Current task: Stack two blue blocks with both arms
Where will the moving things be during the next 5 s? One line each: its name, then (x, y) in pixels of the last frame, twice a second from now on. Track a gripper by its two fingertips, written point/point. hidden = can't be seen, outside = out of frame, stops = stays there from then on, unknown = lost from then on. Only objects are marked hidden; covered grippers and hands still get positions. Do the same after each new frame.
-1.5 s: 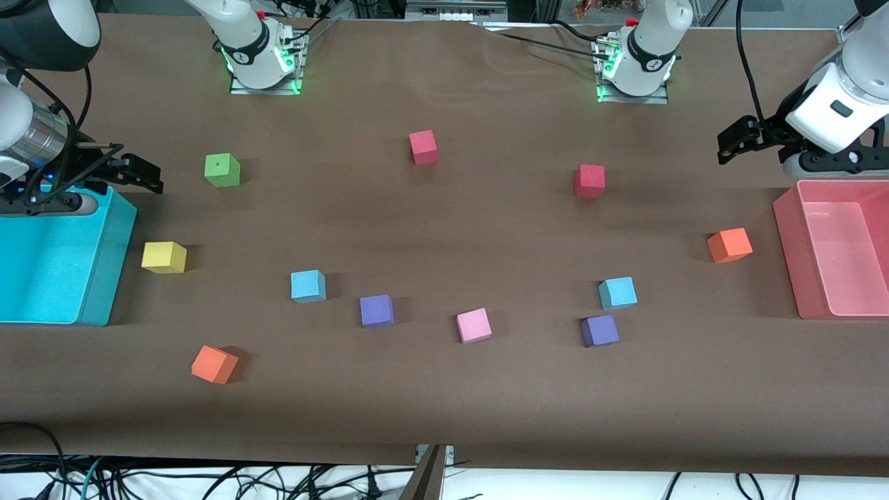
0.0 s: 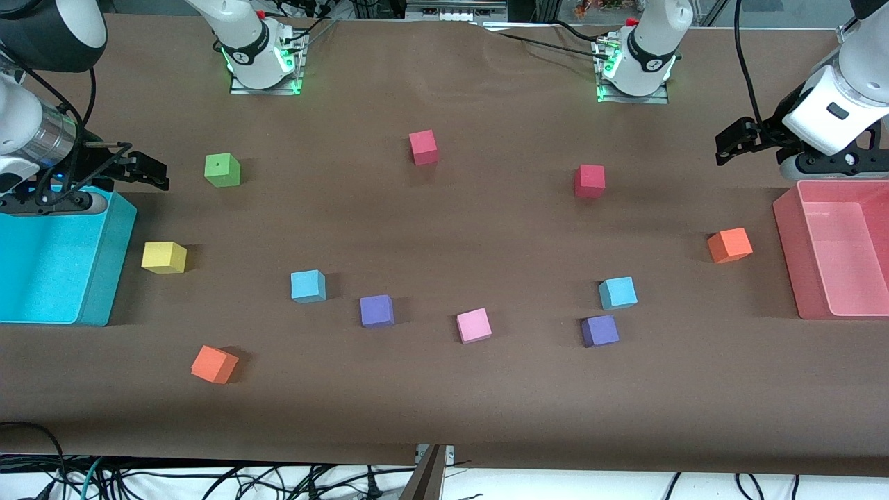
light blue block: (308, 286) (308, 286) (308, 286) (308, 286) (308, 286) (308, 286) (308, 286) (308, 285) (306, 269) (400, 244) (446, 236)
robot's right gripper: (115, 188)/(165, 186) (122, 184)/(172, 181) (134, 186)/(182, 184) (191, 216)/(236, 210) (260, 264)/(300, 256) (290, 288)/(327, 278) (287, 289)/(323, 280) (294, 287)/(318, 284) (291, 263)/(314, 262) (396, 232)/(420, 231) (431, 236)/(453, 235)

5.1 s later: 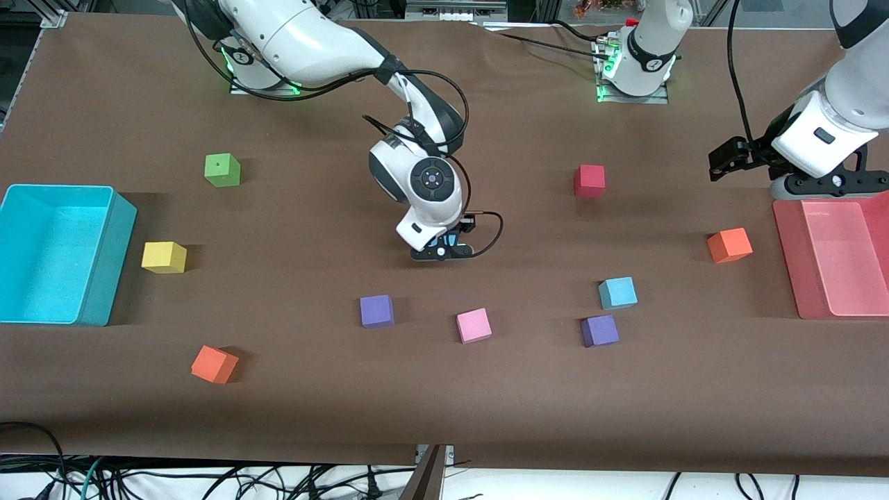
robot's left gripper: (713, 175)/(768, 174) (711, 181)/(765, 179) (711, 181)/(765, 179) (711, 181)/(765, 179) (711, 181)/(765, 179) (711, 181)/(765, 180) (711, 181)/(765, 180) (693, 223)/(743, 222) (634, 284)/(676, 283) (604, 297)/(642, 296) (600, 289)/(636, 288)
robot's right gripper: (433, 234)/(455, 234) (433, 236)/(464, 234) (430, 237)/(467, 235) (403, 214)/(443, 203) (400, 206)/(430, 185) (413, 222)/(436, 195) (413, 235)/(431, 205) (426, 235)/(440, 203) (427, 242)/(440, 209) stops

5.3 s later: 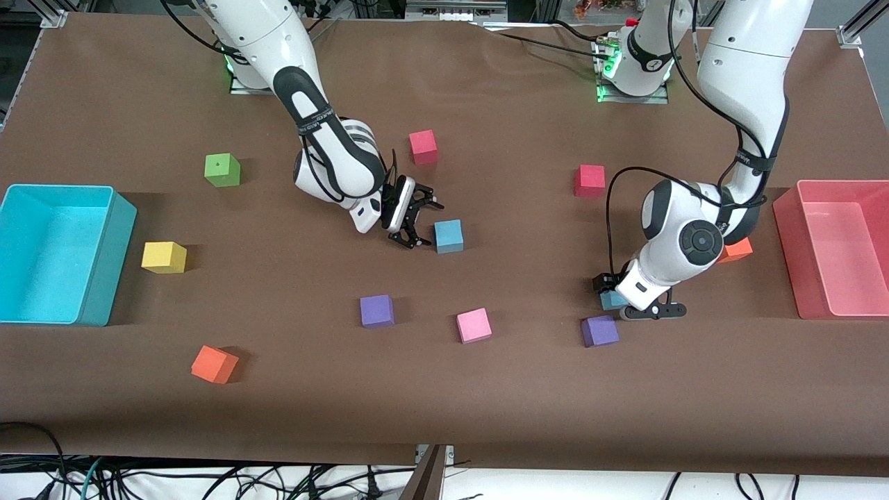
light blue block: (618, 292) (618, 291) (610, 277) (527, 250) (460, 231) hidden hidden hidden hidden hidden (449, 228)
robot's left gripper: (599, 289)/(633, 288) (606, 290)/(628, 289) (597, 270)/(621, 269) (509, 241)/(534, 237) (452, 233)/(475, 228) (442, 232)/(464, 226) (435, 226)/(457, 221) (436, 227)/(458, 221) (432, 227)/(463, 220) (427, 231)/(465, 222) (466, 229)/(509, 218)
robot's right gripper: (430, 242)/(442, 209) (430, 242)/(442, 209) (431, 242)/(442, 209) (431, 242)/(442, 209) (432, 242)/(442, 209) (432, 242)/(442, 209) (432, 242)/(442, 209) (432, 242)/(442, 209) (432, 242)/(442, 209) (431, 242)/(442, 209) (406, 228)/(420, 196)

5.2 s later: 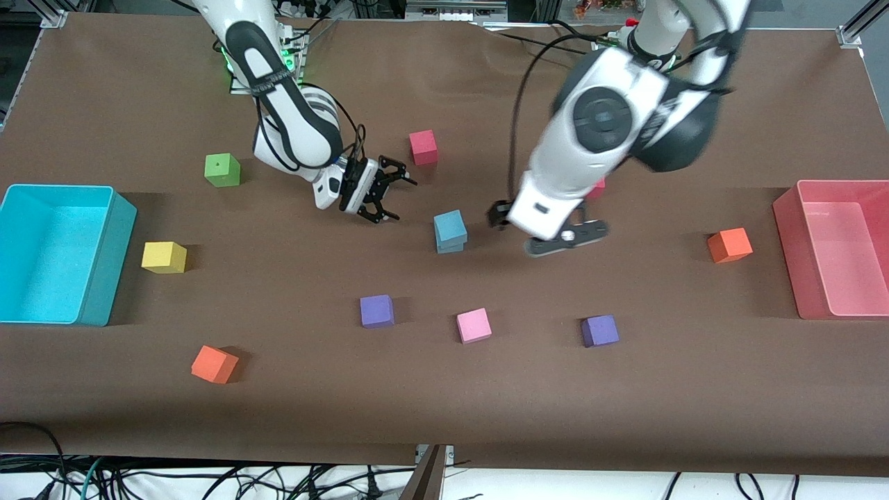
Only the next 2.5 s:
robot's left gripper: (502, 224)/(547, 213) (629, 200)/(678, 191) (707, 190)/(761, 187) (721, 189)/(777, 187) stops
robot's right gripper: (399, 217)/(415, 185) (375, 189)/(390, 159) (283, 170)/(307, 143) (171, 179)/(214, 165) (107, 184)/(161, 182) (72, 191)/(127, 195)

